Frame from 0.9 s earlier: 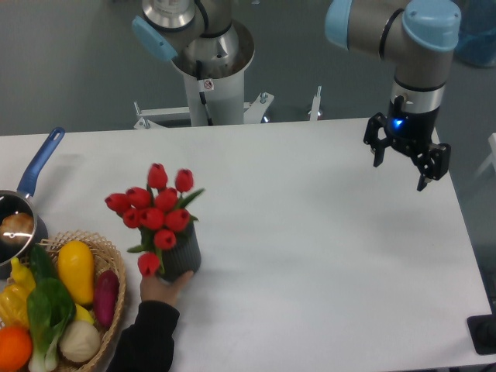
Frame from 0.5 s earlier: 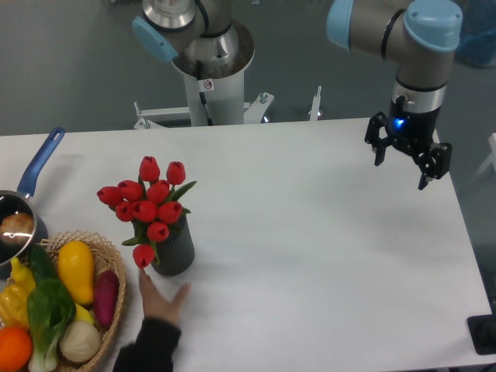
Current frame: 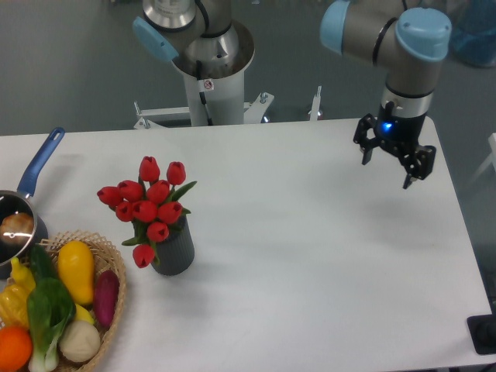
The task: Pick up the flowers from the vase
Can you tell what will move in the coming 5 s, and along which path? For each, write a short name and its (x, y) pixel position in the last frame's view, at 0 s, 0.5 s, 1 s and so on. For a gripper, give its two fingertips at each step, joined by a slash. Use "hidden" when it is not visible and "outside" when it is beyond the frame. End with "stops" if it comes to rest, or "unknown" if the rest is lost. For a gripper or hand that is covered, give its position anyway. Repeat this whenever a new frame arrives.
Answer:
red tulip bouquet: (148, 212) (148, 212) (148, 212) (148, 212) (148, 212) (148, 212) (147, 213) (146, 216) (146, 220) (150, 213) (173, 188)
gripper: (408, 185)/(370, 163) (369, 176)/(335, 154) (320, 194)/(286, 169) (260, 210)/(228, 180) (219, 215)/(189, 182) (192, 218)/(160, 181) (176, 226)/(146, 188) (160, 217)/(152, 208) (159, 213)/(155, 209) (163, 206)/(160, 202) (182, 180)/(178, 176)

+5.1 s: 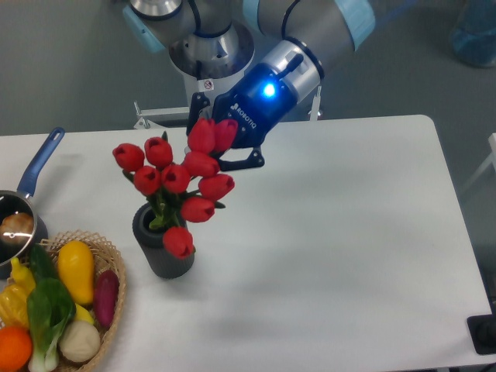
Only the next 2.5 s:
red tulip bouquet: (175, 185) (207, 152) (251, 132) (298, 143) (328, 173) (361, 188)
gripper: (185, 179)/(180, 174) (207, 151)/(202, 145) (248, 137)/(242, 132) (301, 147)/(291, 142) (332, 173)/(322, 170) (372, 177)/(363, 175)

